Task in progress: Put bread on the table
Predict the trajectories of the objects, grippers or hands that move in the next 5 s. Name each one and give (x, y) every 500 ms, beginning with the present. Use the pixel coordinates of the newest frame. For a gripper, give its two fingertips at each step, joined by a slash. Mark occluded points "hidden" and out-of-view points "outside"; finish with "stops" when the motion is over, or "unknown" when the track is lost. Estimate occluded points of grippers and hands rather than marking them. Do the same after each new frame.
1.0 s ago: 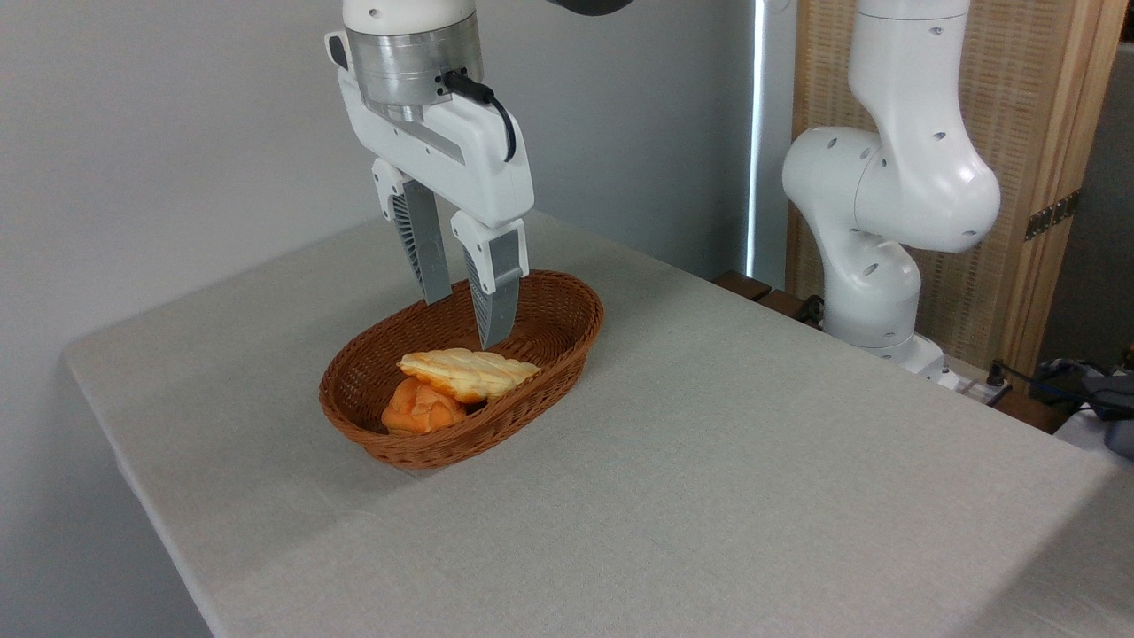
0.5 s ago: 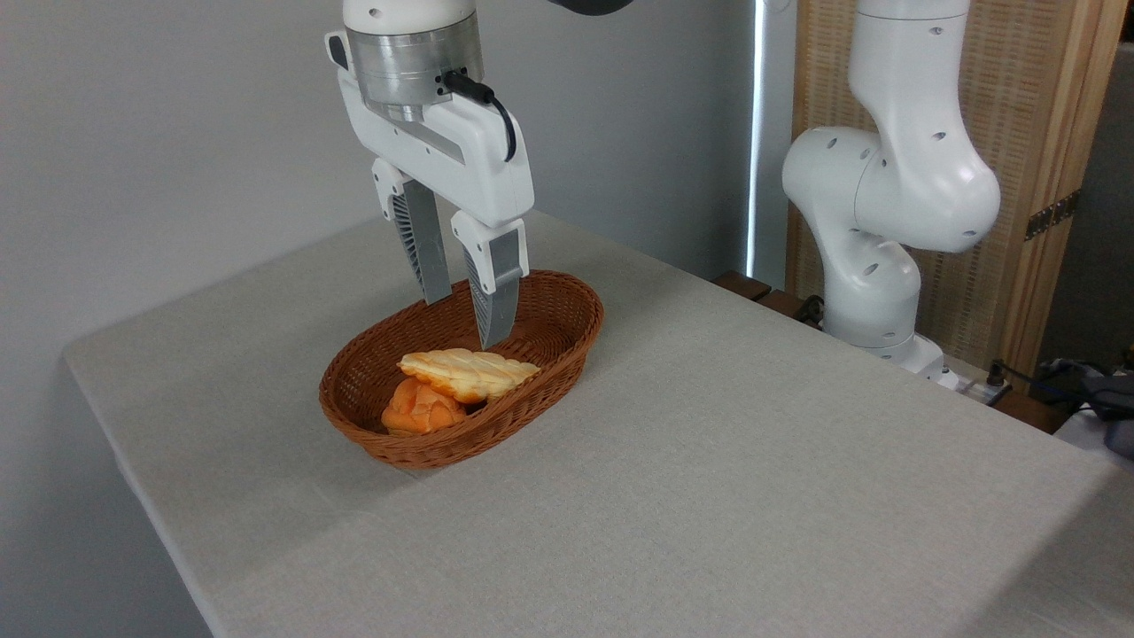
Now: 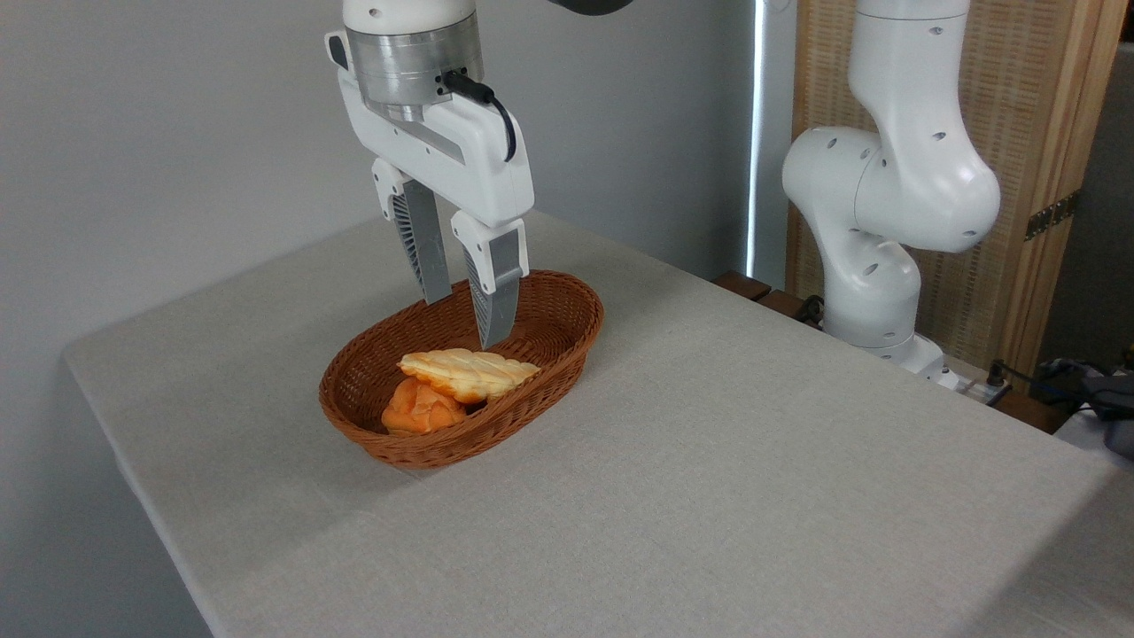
long pale twisted bread: (468, 374) (468, 374) (468, 374) (468, 374) (468, 374) (468, 374) (469, 374) (473, 372) (469, 368) (468, 348) (506, 344)
robot gripper: (489, 346)/(434, 301) (484, 349)/(431, 307) (440, 337)/(406, 294) (411, 353)/(387, 308) (422, 397)/(399, 350) (437, 398)/(413, 352) (448, 398)/(423, 353) (451, 393)/(430, 356) (445, 379)/(431, 355) (442, 348)/(427, 327) (488, 341)/(460, 318)

